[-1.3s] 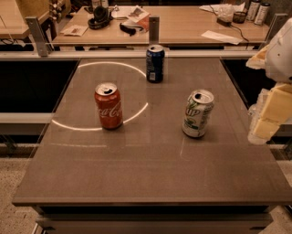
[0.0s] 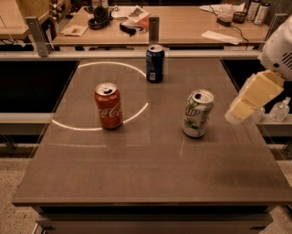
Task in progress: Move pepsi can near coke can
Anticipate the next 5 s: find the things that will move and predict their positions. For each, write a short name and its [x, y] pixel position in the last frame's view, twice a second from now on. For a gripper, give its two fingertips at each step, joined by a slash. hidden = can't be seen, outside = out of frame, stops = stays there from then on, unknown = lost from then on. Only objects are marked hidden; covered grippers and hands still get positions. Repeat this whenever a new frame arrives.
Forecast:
robot gripper: [231, 119]/[236, 101] [223, 101]/[230, 87] [215, 81]/[224, 70] [208, 76]/[216, 66] [201, 71]/[209, 62] [187, 67]/[195, 59] [163, 63]/[169, 53] [160, 61]/[167, 52] [160, 61]/[166, 52] [159, 62]/[165, 52] [152, 66]/[160, 56]

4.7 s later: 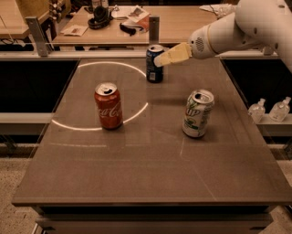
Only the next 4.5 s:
blue Pepsi can: [155, 64] [155, 64] [155, 64] [154, 64] [152, 65] [153, 64] [156, 61] [151, 64] [142, 73] [138, 82]
robot gripper: [156, 62]/[163, 53] [151, 66]/[158, 56] [147, 67]/[154, 57] [144, 65]/[151, 55] [143, 62]/[147, 53] [145, 60]/[148, 52] [148, 57]/[152, 48] [143, 59]/[147, 51] [134, 68]/[138, 58] [129, 77]/[134, 67]

